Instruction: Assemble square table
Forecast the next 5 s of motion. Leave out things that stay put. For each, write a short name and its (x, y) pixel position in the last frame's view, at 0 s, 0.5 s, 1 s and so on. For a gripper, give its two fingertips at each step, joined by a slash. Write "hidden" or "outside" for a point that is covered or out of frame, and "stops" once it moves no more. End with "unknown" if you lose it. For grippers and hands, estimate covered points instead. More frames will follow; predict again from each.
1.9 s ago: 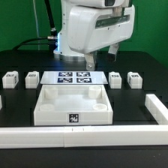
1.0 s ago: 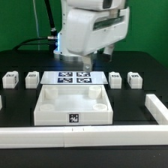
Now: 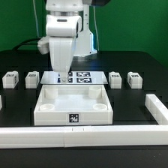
white square tabletop: (73, 104) (73, 104) (73, 104) (67, 105) (80, 107) (105, 111) (120, 114) stops
gripper: (65, 82)/(67, 73) (67, 94)/(70, 84) (68, 91)/(69, 86) (68, 89)/(68, 88) (68, 89)/(68, 88) (100, 94)/(100, 94) (108, 97)/(108, 96) (109, 101)/(106, 93) (109, 103)/(105, 91) (112, 95)/(112, 84) (127, 78)/(135, 70)

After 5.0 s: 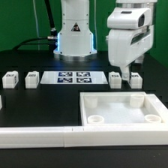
white table leg: (135, 80) (135, 80) (135, 80) (135, 80) (135, 80) (135, 80) (135, 80) (135, 80) (137, 80) (138, 74) (138, 59)
gripper: (127, 78)/(135, 70) (130, 76)/(146, 69) (130, 74)/(152, 70) (130, 73)/(153, 70) (130, 72)/(152, 70) (129, 72)/(151, 71) (131, 73)/(152, 73) (130, 77)/(150, 77) (134, 77)/(146, 77) (135, 77)/(144, 77) (133, 52)/(144, 51)

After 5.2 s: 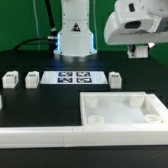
white table leg: (138, 51) (141, 52) (144, 53) (145, 48) (144, 48) (149, 65) (155, 87) (154, 94) (155, 99) stops
gripper: (134, 49)/(144, 48) (137, 43)/(149, 42) (140, 38)/(153, 36) (136, 39)/(150, 38) (135, 38)/(150, 36) (138, 56)/(153, 54) (146, 78)/(161, 76) (146, 86)/(160, 84) (146, 93)/(161, 90) (148, 93)/(162, 92) (143, 94)/(166, 91)

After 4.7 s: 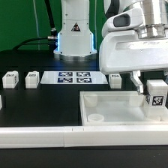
white square tabletop: (120, 112) (120, 112) (120, 112) (120, 112) (120, 112) (120, 112) (119, 112) (118, 112) (115, 113) stops
white table leg: (156, 100) (156, 99) (155, 99) (155, 99) (155, 99) (155, 99) (154, 99) (153, 99) (151, 102) (153, 102) (154, 102)
gripper: (147, 93)/(164, 92) (139, 94)/outside (139, 94)/outside (136, 91)/outside (138, 93)/outside (138, 95)/outside (146, 94)/(161, 94) (149, 94)/(163, 97) (154, 96)/(163, 101) (150, 94)/outside (144, 92)/outside

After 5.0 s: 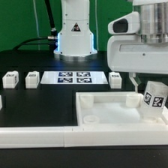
white square tabletop: (116, 113) (118, 113) (120, 113) stops
gripper: (144, 92)/outside (138, 95)/outside (147, 95)/(164, 95) (148, 96)/(161, 99) (152, 95)/(157, 100) (147, 93)/outside (141, 92)/outside (137, 97)/outside (146, 96)/(162, 96) (147, 94)/(157, 98) (152, 93)/(157, 98)

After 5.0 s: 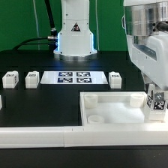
gripper: (152, 93)/(157, 98) (142, 91)/(166, 100) (138, 95)/outside (140, 98)/(165, 98) (144, 98)/(160, 100) (147, 96)/(153, 101) (149, 95)/(155, 103) (141, 94)/(166, 102) (133, 99)/(166, 100) (139, 100)/(162, 100) (145, 99)/(159, 101)

